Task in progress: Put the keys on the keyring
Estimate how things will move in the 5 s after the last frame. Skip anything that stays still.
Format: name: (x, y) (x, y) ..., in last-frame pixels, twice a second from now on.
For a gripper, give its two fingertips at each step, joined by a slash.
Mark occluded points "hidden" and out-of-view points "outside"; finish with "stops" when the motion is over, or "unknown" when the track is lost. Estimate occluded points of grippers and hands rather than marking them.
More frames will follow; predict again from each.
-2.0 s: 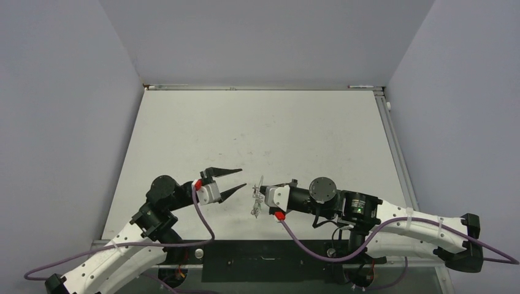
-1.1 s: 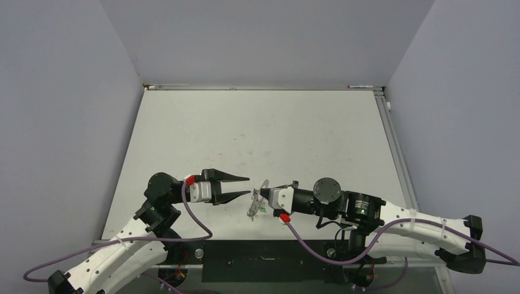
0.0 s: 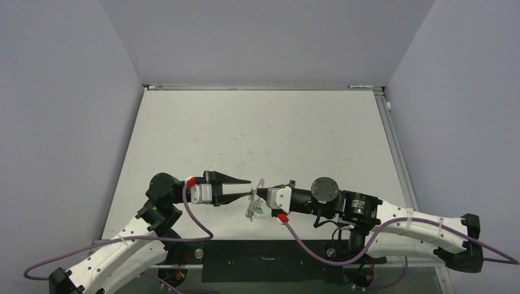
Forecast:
metal keyring plate with small rings: (255, 200) (256, 200) (255, 200) (256, 200) (254, 199) (252, 198) (250, 197) (250, 196) stops
robot's right gripper: (257, 192)/(257, 189) (256, 191)/(257, 188) (256, 193)/(256, 190) (255, 193)/(256, 190) (257, 193)/(259, 180) (254, 193)/(256, 177) (250, 191)/(251, 182) stops

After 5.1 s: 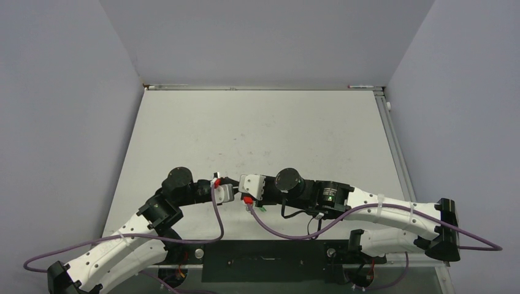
metal keyring plate with small rings: (247, 193) (251, 194) (256, 194) (260, 195) (255, 196) (257, 192) (259, 193) (258, 200) (257, 203) stops
robot's left gripper: (249, 184)/(250, 186) (245, 173)/(249, 192) (246, 175)/(249, 186) (250, 179)/(251, 188) (251, 182)/(251, 187) (251, 183)/(251, 185) (245, 175)/(248, 192) (246, 184)/(247, 197) (250, 187)/(250, 196) stops
robot's right gripper: (251, 186)/(251, 183) (258, 184)/(259, 181) (258, 187)/(259, 184) (257, 187)/(258, 184) (256, 186)/(256, 183) (256, 182)/(257, 179) (259, 183)/(260, 180) (259, 193)/(259, 190) (255, 195)/(255, 192) stops

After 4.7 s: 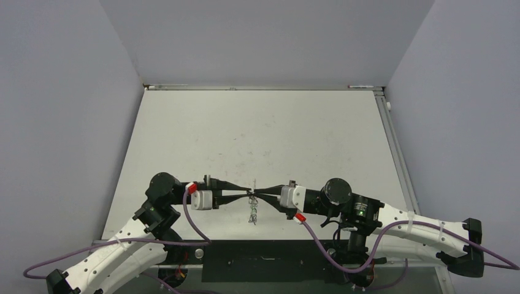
metal keyring plate with small rings: (253, 202) (254, 203) (254, 201) (252, 199) (250, 192) (248, 185) stops
key with green tag: (253, 212) (255, 209) (255, 209) (252, 211) (249, 203) (246, 195) hidden hidden hidden hidden hidden
key with black head: (250, 196) (249, 196) (249, 196) (249, 195) (248, 188) (246, 182) hidden hidden hidden hidden hidden
robot's left gripper: (251, 189)/(251, 193) (250, 187)/(251, 194) (250, 188)/(251, 193) (251, 186)/(251, 192) (251, 186)/(252, 188) (247, 177)/(248, 179) stops
robot's right gripper: (253, 193)/(254, 190) (253, 193)/(254, 190) (253, 192)/(253, 189) (252, 193)/(252, 190) (252, 192)/(253, 188) (260, 184)/(265, 166) (249, 188)/(250, 176) (247, 185)/(248, 175) (246, 181)/(247, 172) stops

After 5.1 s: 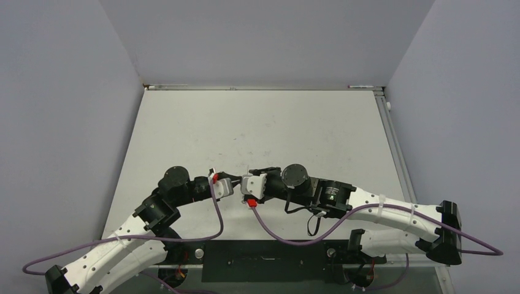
key with green tag: hidden hidden hidden (249, 200) hidden hidden hidden hidden hidden (236, 193) (237, 192)
robot's left gripper: (245, 177)/(245, 179) (244, 177)/(245, 179) (244, 177)/(245, 179) (243, 175)/(244, 177) (243, 175)/(244, 177) (243, 175)/(244, 177) (243, 175)/(243, 177) (242, 172)/(244, 180) stops
robot's right gripper: (247, 180)/(248, 172) (246, 183)/(247, 175) (246, 184)/(247, 174) (250, 181)/(252, 170) (244, 182)/(245, 172) (244, 179)/(245, 171) (244, 177)/(244, 174) (246, 174)/(246, 171) (254, 170)/(254, 168) stops

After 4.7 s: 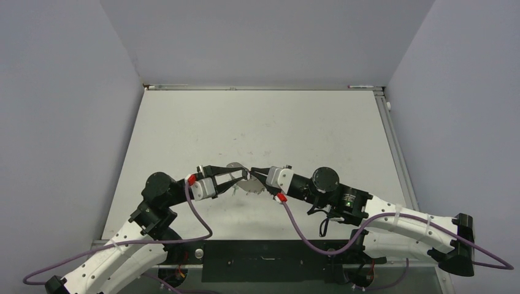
metal keyring plate with small rings: (247, 179) (248, 179) (248, 182) (248, 185) (248, 186) (249, 182) (249, 183) (249, 187) (250, 193) stops
key with green tag: (235, 190) (239, 194) (241, 196) (244, 197) (243, 198) (249, 193) (256, 198) (252, 203) (255, 204) (254, 206) (245, 205)
key with black head: (247, 175) (247, 175) (246, 178) (245, 180) (245, 180) (246, 179) (247, 179) (247, 181) (248, 186) stops
robot's right gripper: (250, 171)/(251, 168) (251, 171)/(252, 168) (250, 173)/(251, 170) (249, 178)/(250, 175) (249, 178)/(250, 175) (249, 174)/(250, 171) (249, 171)/(250, 169) (249, 174)/(250, 171) (249, 182)/(250, 179) stops

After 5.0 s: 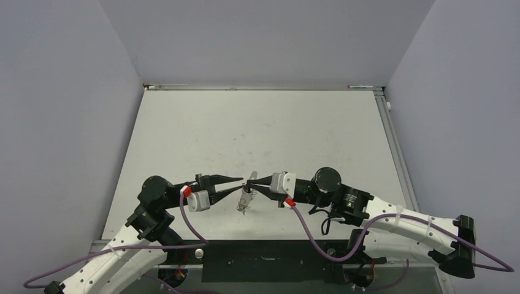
key with green tag: (245, 205) (249, 198) (254, 192) hidden hidden hidden hidden hidden hidden (245, 197) (245, 195)
key with black head: (247, 188) (247, 184) (247, 180) hidden hidden hidden hidden hidden hidden hidden (246, 176)
robot's left gripper: (243, 178)/(245, 184) (244, 180)/(244, 182) (244, 175)/(245, 177) (245, 175)/(245, 177) (245, 175)/(246, 177) (245, 176)/(246, 178) (245, 176)/(246, 178) (245, 176)/(246, 178) (244, 176)/(245, 178) (243, 176)/(244, 178) (238, 166)/(241, 176)
robot's right gripper: (246, 184)/(246, 181) (244, 183)/(244, 180) (250, 178)/(253, 163) (249, 179)/(250, 168) (249, 180)/(249, 171) (246, 180)/(246, 173) (246, 178)/(245, 171) (246, 177)/(246, 172) (245, 178)/(245, 174) (244, 177)/(244, 174) (248, 174)/(248, 171)

